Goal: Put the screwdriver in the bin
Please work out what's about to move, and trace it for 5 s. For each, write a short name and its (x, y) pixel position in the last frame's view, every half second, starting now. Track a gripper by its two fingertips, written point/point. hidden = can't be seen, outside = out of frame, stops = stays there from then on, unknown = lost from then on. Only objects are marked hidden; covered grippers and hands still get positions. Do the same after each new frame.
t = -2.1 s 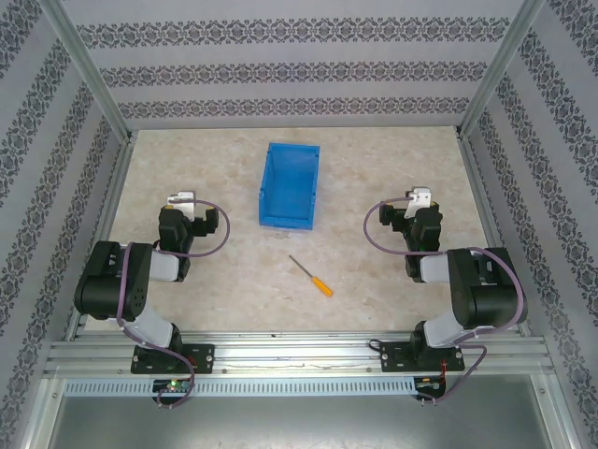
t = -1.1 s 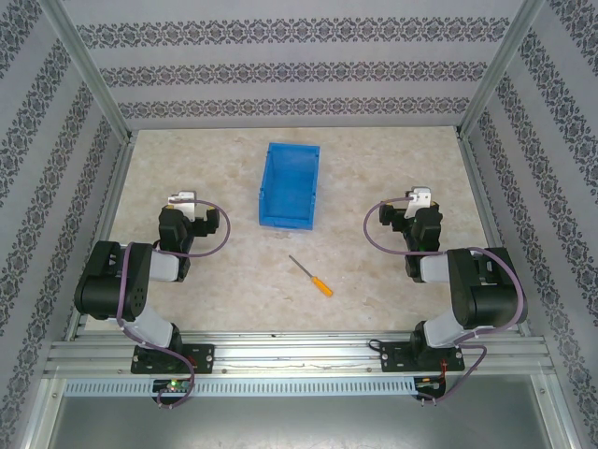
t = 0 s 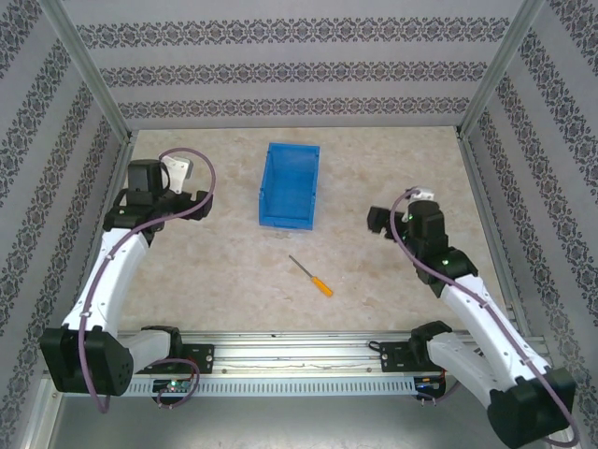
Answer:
left gripper: (161, 191)/(206, 197) (161, 203)/(205, 215) (161, 215)/(203, 232) (162, 223)/(203, 242) (162, 223)/(203, 243) (162, 224)/(203, 243) (162, 224)/(203, 243) (162, 223)/(203, 243) (162, 222)/(203, 242) stops
right gripper: (375, 211)/(423, 216) (348, 244)/(390, 235) (321, 276)/(357, 254) (307, 296)/(336, 267) (311, 296)/(333, 273) (315, 292)/(328, 279) (320, 288)/(328, 281) (323, 286)/(331, 279) (318, 274)/(326, 267) (292, 235)/(300, 229) (284, 200)/(294, 197)

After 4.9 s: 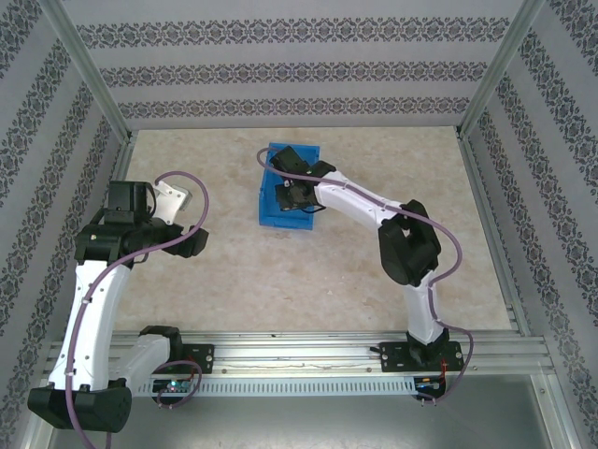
left gripper: (160, 219)/(201, 238) (162, 218)/(204, 236) (164, 216)/(206, 234) (164, 215)/(206, 233) (165, 214)/(207, 231) (167, 212)/(210, 228) (168, 209)/(212, 222) (163, 208)/(207, 213) (164, 199)/(208, 202) (164, 195)/(209, 197) (164, 211)/(210, 212)
right gripper: (285, 200)/(294, 197) (281, 199)/(290, 197) (281, 201)/(290, 199) (278, 202)/(294, 199) (279, 188)/(297, 185) (275, 201)/(296, 201) (335, 230)/(364, 227) (348, 238)/(392, 238) (357, 225)/(404, 227) (366, 214)/(415, 216) (374, 206)/(425, 205)

